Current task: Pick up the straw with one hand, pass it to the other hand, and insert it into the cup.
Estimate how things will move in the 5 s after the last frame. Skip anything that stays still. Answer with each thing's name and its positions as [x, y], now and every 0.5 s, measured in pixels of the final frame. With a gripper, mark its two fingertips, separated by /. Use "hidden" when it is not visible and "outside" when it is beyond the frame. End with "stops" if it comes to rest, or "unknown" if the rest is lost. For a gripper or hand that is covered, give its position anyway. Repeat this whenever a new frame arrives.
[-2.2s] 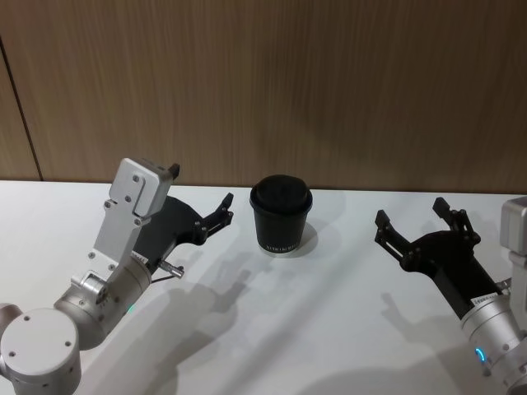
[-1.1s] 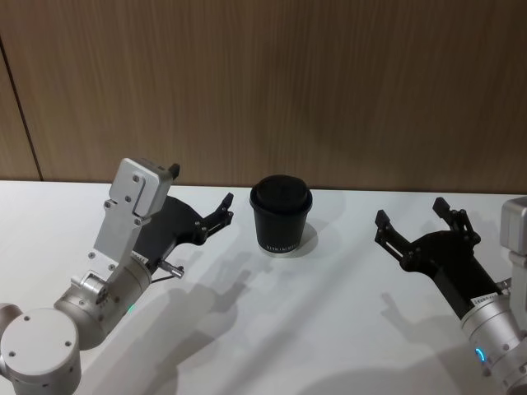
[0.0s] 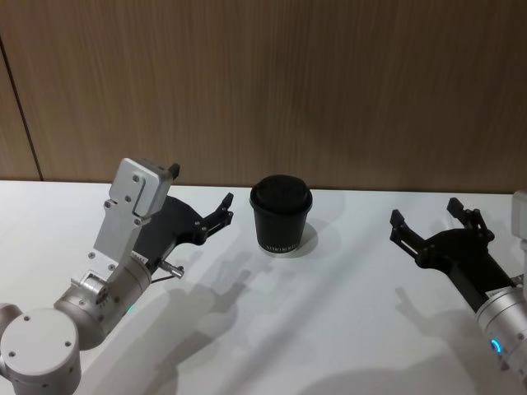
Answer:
robot's right gripper: [395, 214]/[450, 201] [421, 223]/[476, 212] [439, 244]/[494, 236] [448, 264]/[502, 258] [451, 279]/[504, 272] [450, 283]/[503, 277] [449, 286]/[500, 281] [447, 290]/[498, 285] [446, 292]/[497, 288] [455, 291]/[486, 289] [468, 292]/[475, 291]

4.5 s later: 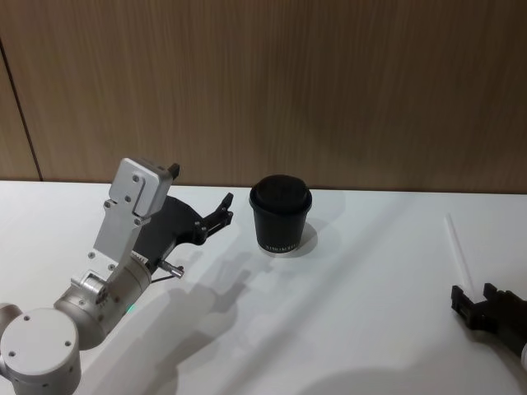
white straw: [461, 257] [457, 256] [452, 254] [450, 252] [455, 247] [455, 237] [434, 215] [413, 192] [389, 180] [362, 185] [334, 189]
robot's right gripper: [455, 291]/[486, 289] [468, 292]/[475, 291] [472, 292]/[473, 292] [472, 292]/[473, 292] [474, 292]/[475, 292] [488, 277]/[489, 277] [493, 249]/[495, 249] [464, 230]/[465, 228] [438, 222]/[440, 221] [412, 228]/[413, 226] [388, 231]/[390, 230]

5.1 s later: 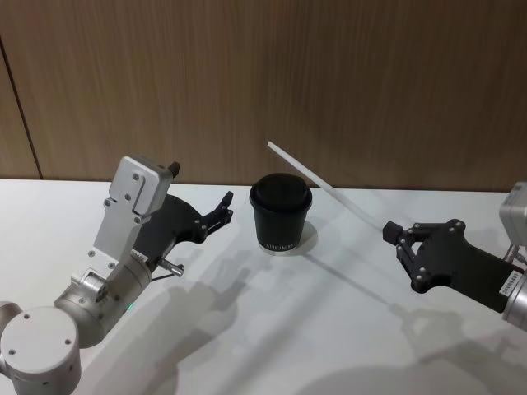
white straw: [331, 188] [324, 188] [321, 188] stops
robot's left gripper: [177, 166]/[228, 195] [178, 166]/[229, 195] [198, 161]/[247, 191] [216, 152]/[263, 176] [223, 153]/[265, 163] [237, 168]/[273, 164] [261, 168]/[291, 158] [271, 161]/[298, 149] [277, 157]/[295, 148] [281, 155]/[287, 153] [282, 155]/[284, 154]

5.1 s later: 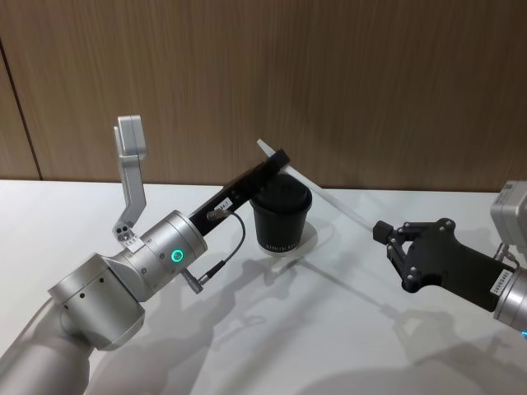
white straw: [319, 191] [314, 193] [310, 193] [305, 189] [301, 185] [292, 181] [289, 179] [283, 178] [281, 168] [277, 151] [276, 132]
robot's left gripper: [282, 155]/[283, 154] [281, 155]/[282, 155] [282, 155]/[283, 155] [282, 150]/[283, 150] [280, 138]/[281, 138] [274, 131]/[275, 131] [273, 129]/[275, 130] [269, 127]/[271, 128] [269, 119]/[271, 120] [270, 101]/[272, 101] [275, 82]/[277, 83]
robot's right gripper: [376, 229]/[377, 228] [372, 231]/[377, 225] [361, 240]/[382, 213] [355, 250]/[391, 205] stops

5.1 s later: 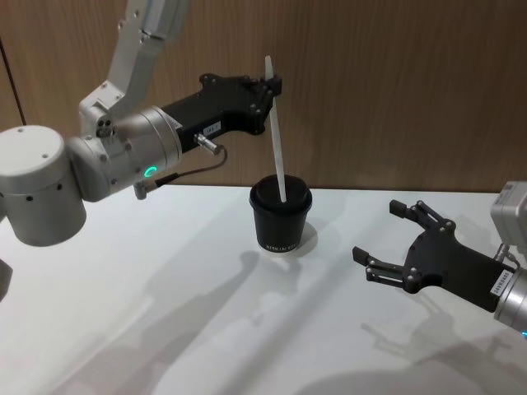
white straw: [276, 128] [276, 119] [273, 118] [271, 120] [270, 122] [269, 123] [267, 123] [267, 129] [268, 139] [264, 167] [258, 182]
robot's left gripper: [276, 79]/[277, 80] [278, 71]/[280, 72] [277, 70]/[279, 71] [278, 71]/[279, 72] [276, 72]/[277, 73] [274, 77]/[276, 79] [272, 77]/[273, 78] [272, 80]/[273, 81] [274, 96]/[275, 97] [272, 98]/[285, 107] [263, 93]/[296, 116]

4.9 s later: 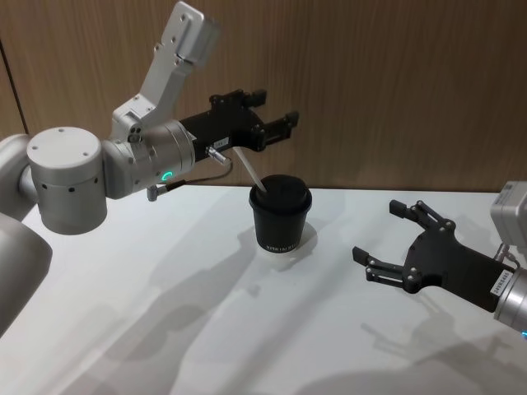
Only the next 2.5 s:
robot's left gripper: [265, 94]/[294, 114] [254, 96]/[296, 125] [251, 98]/[293, 127] [259, 93]/[302, 125] [263, 93]/[305, 126] [265, 93]/[307, 127]
robot's right gripper: [355, 250]/[391, 205] [363, 207]/[404, 165] [375, 139]/[422, 110] [366, 114]/[410, 95] [358, 102]/[400, 86] [356, 98]/[398, 84]

